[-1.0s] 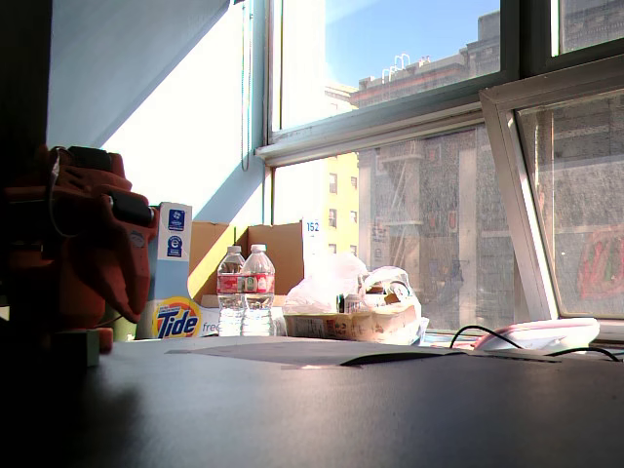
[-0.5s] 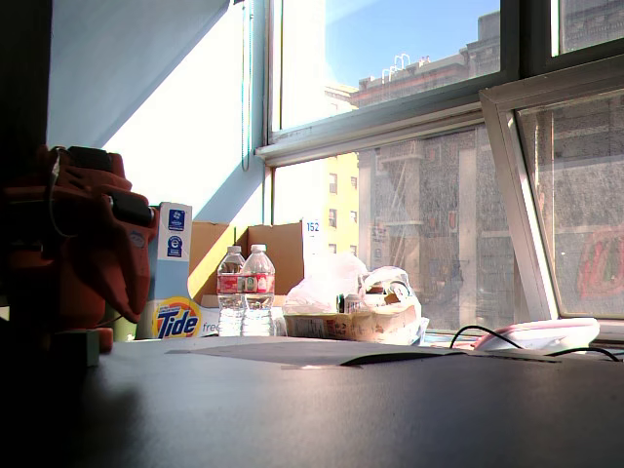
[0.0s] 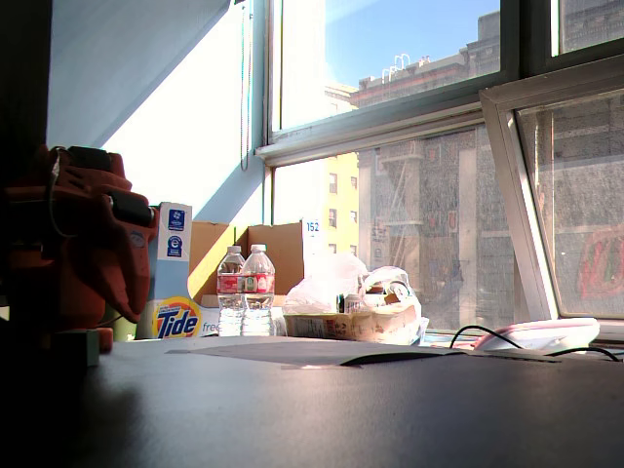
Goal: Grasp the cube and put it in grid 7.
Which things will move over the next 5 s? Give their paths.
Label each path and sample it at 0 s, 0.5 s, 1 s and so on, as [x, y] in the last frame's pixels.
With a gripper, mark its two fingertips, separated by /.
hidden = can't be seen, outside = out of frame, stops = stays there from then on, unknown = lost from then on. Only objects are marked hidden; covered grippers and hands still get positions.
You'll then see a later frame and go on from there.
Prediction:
green cube: [75, 348] [75, 348] [75, 348] [75, 348] [75, 348] [75, 348] [75, 348] [75, 348] [87, 333] [199, 284] [321, 299]
red robot gripper: [134, 322]/[139, 316] [134, 322]/[140, 316] [135, 323]/[141, 316] [106, 287]/[109, 281] [56, 227]/[56, 222] [58, 273]/[58, 263] [70, 334]/[73, 321] [68, 353]/[79, 346] [82, 343]/[99, 338] [189, 297]/[222, 288] [309, 315]/[335, 299]

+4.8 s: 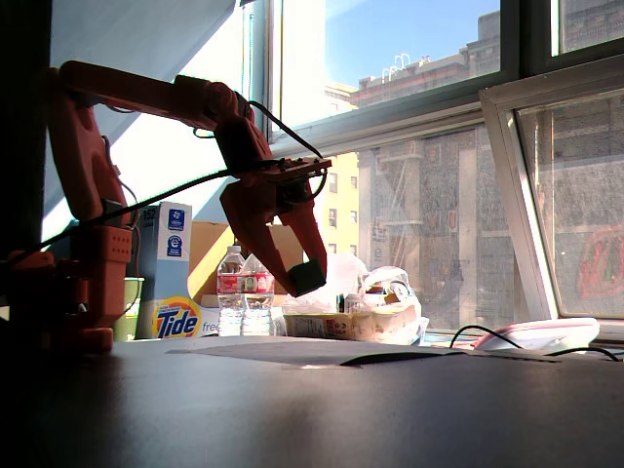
green cube: [306, 278] [342, 331] [330, 318] [336, 328] stops
red robot gripper: [295, 295]/[324, 277] [329, 345]/[352, 331] [316, 330]/[339, 320] [323, 342]/[347, 329] [322, 316]/[359, 299] [329, 191]/[341, 182] [250, 201]/[254, 194] [169, 246]/[174, 239] [172, 275]/[177, 267] [176, 303]/[180, 296] [177, 321]/[182, 313]

